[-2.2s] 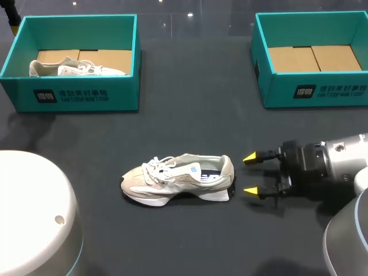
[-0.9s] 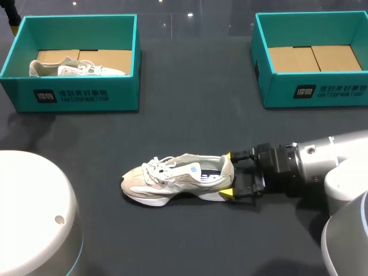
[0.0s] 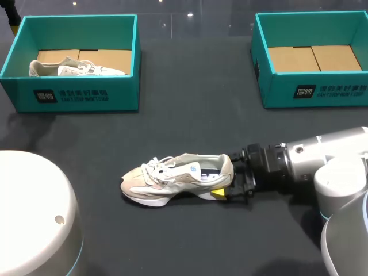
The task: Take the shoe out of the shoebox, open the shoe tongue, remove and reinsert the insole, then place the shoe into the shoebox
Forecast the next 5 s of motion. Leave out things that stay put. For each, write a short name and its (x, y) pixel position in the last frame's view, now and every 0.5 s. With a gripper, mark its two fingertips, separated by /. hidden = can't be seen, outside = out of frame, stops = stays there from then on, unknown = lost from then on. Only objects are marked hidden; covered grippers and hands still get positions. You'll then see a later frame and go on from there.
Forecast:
robot's left gripper: (13, 33)/outside (13, 33)/outside (13, 33)/outside (13, 33)/outside (30, 37)/outside (37, 43)/(1, 54) (60, 62)/(34, 81) (70, 70)/(55, 91) (83, 77)/(88, 99) (91, 94)/(114, 112) (105, 111)/(137, 123)

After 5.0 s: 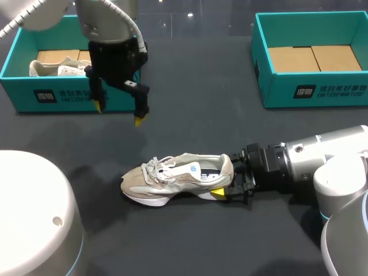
robot's left gripper: (105, 111)/(137, 123) (118, 128)/(154, 135) (133, 141)/(169, 143) (145, 151)/(181, 152) (164, 159)/(198, 160) (175, 161)/(206, 162) (177, 165)/(206, 168) (174, 172)/(200, 177) (171, 170)/(194, 175) (173, 167)/(188, 171) (177, 168)/(188, 172)

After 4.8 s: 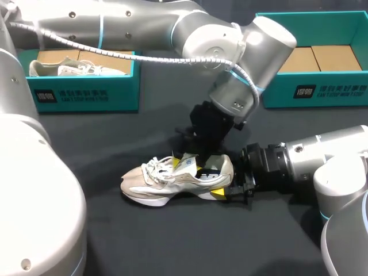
robot's left gripper: (174, 167)/(187, 172) (179, 167)/(186, 169) (165, 165)/(166, 165) (148, 161)/(149, 161) (133, 164)/(134, 164) (128, 173)/(129, 173) (114, 179)/(129, 177) (114, 171)/(131, 170) (121, 148)/(139, 148) (133, 132)/(152, 136) (155, 117)/(169, 127)

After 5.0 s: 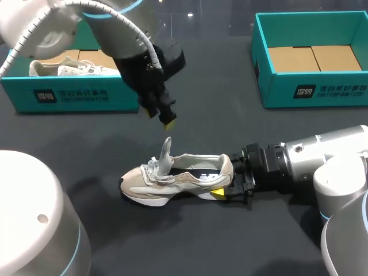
robot's left gripper: (155, 117)/(169, 127) (183, 118)/(186, 128) (189, 132)/(189, 132) (198, 152)/(198, 152) (200, 161)/(200, 161) (205, 169)/(205, 169) (202, 171)/(202, 171) (198, 181)/(198, 181) (192, 186)/(192, 186) (190, 184)/(190, 191) (188, 181)/(188, 189)

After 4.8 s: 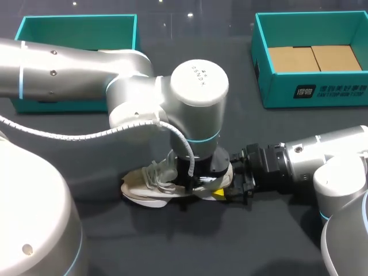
blue and black insole: (179, 179) (179, 179) (178, 177) (177, 175) (177, 172) (186, 168) (194, 165) stops
robot's left gripper: (189, 181)/(189, 191) (187, 177)/(187, 184) (187, 177)/(187, 179) (182, 177)/(182, 177) (181, 170)/(181, 171) (193, 160)/(193, 161) (206, 157)/(206, 160) (208, 151)/(207, 168) (207, 140)/(209, 171) (207, 138)/(214, 170) (203, 147)/(211, 169)

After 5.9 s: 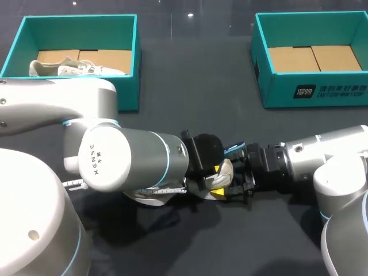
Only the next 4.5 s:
blue and black insole: (195, 165) (195, 165) (201, 158) (210, 149) (219, 140) (226, 129) (229, 116) (238, 95) (219, 79) (210, 75)
robot's left gripper: (211, 153)/(216, 167) (212, 155)/(216, 164) (221, 153)/(221, 155) (225, 136)/(226, 138) (238, 133)/(238, 134) (249, 116)/(250, 117) (252, 106)/(252, 107) (257, 88)/(257, 89) (235, 66)/(235, 67) (224, 61)/(224, 62)

